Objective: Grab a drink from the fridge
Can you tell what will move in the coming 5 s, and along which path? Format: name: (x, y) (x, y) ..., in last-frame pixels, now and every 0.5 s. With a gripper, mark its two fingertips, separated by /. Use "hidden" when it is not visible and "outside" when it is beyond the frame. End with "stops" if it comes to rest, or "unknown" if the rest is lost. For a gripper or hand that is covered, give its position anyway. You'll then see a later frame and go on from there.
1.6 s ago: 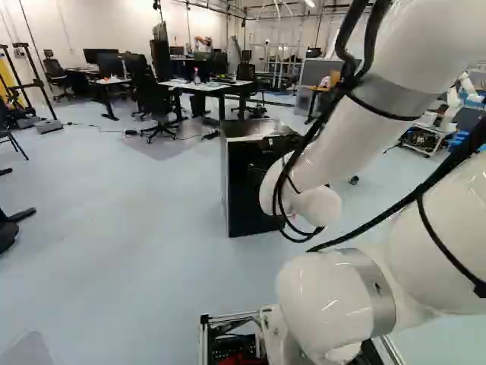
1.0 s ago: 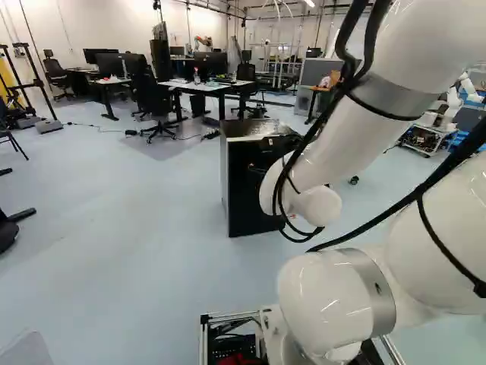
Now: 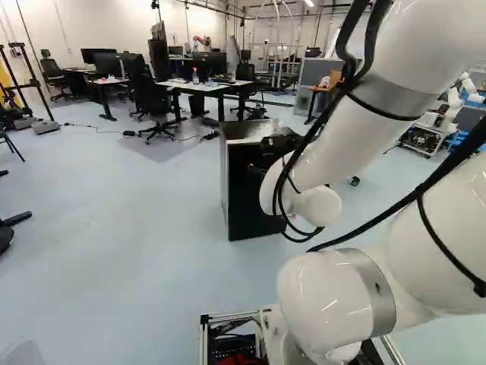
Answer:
black mini fridge door: (263, 190) (266, 193) (270, 195) (275, 197) (282, 198) stops
robot's right gripper: (251, 166)/(284, 165) (251, 166)/(284, 165) (251, 166)/(284, 165) (251, 166)/(284, 165) (251, 166)/(284, 165) (251, 166)/(284, 165) (248, 167)/(281, 165) (244, 163)/(276, 163) (243, 158)/(275, 162) stops

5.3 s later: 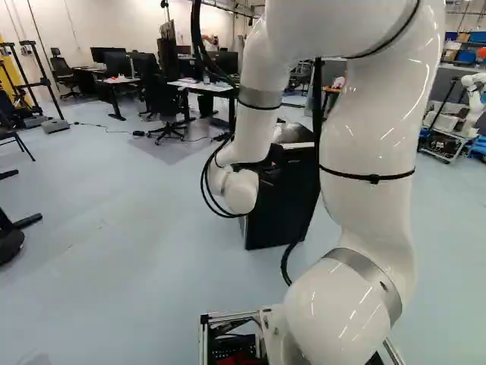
robot's right gripper: (242, 157)/(272, 164) (239, 160)/(267, 167) (238, 160)/(265, 169) (243, 157)/(267, 168) (245, 154)/(268, 167) (249, 154)/(271, 167) (254, 154)/(276, 167) (257, 155)/(279, 169) (258, 158)/(281, 171) (259, 160)/(283, 173) (260, 164)/(285, 176)

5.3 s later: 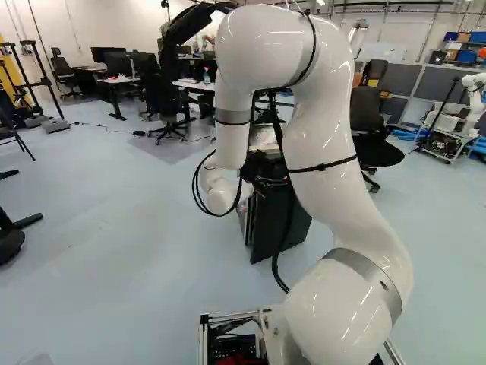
black mini fridge door: (286, 206) (288, 209) (289, 212) (292, 215) (293, 217) (295, 218) (298, 221) (302, 223) (307, 226) (312, 227) (317, 228)
robot's right gripper: (260, 165)/(287, 178) (264, 170)/(291, 182) (269, 174)/(298, 186) (275, 176)/(305, 189) (280, 176)/(310, 190) (285, 177)/(315, 193) (291, 179)/(321, 197) (299, 184)/(328, 204) (308, 189)/(334, 213) (319, 191)/(342, 218) (330, 194)/(349, 225)

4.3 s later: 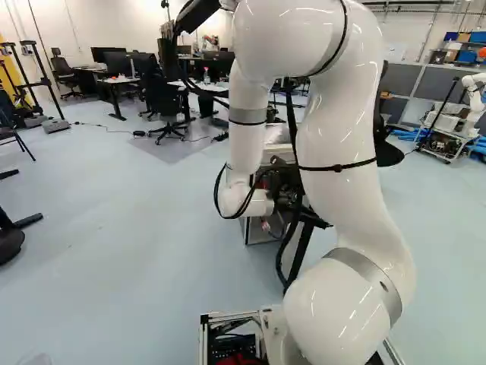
black mini fridge door: (311, 227) (315, 227) (320, 228) (325, 228) (331, 228) (339, 227) (348, 224) (355, 220) (360, 217) stops
robot's right gripper: (314, 190)/(339, 216) (325, 193)/(346, 223) (335, 194)/(351, 226) (346, 194)/(356, 225) (358, 193)/(363, 224) (368, 193)/(368, 223) (376, 194)/(371, 223) (387, 194)/(378, 221) (400, 189)/(390, 216) (404, 183)/(396, 211) (397, 176)/(401, 205)

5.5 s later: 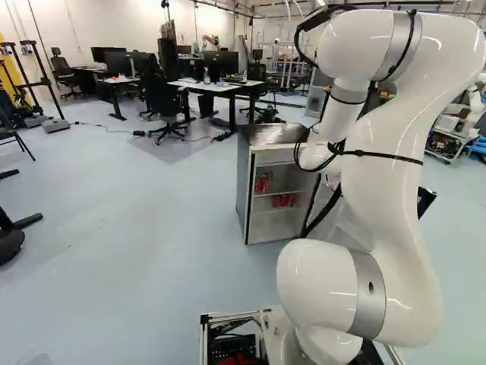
robot's right gripper: (383, 167)/(400, 195) (365, 160)/(391, 184) (346, 156)/(378, 175) (324, 156)/(357, 171) (302, 161)/(334, 170) (283, 165)/(314, 170) (269, 171)/(297, 171) (263, 175)/(289, 173) (264, 177)/(287, 175) (264, 181)/(286, 178) (263, 185)/(283, 182)

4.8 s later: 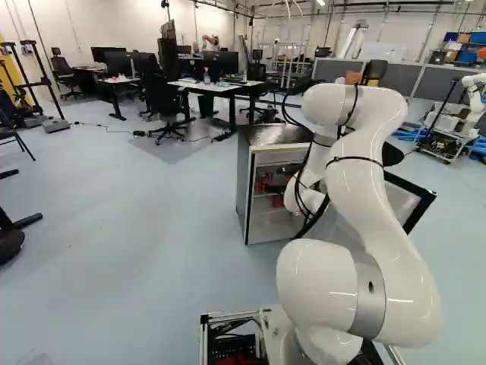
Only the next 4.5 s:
robot's right gripper: (263, 184)/(284, 180) (262, 188)/(281, 183) (260, 193)/(279, 188) (260, 190)/(279, 186) (259, 189)/(278, 184) (259, 187)/(277, 183) stops

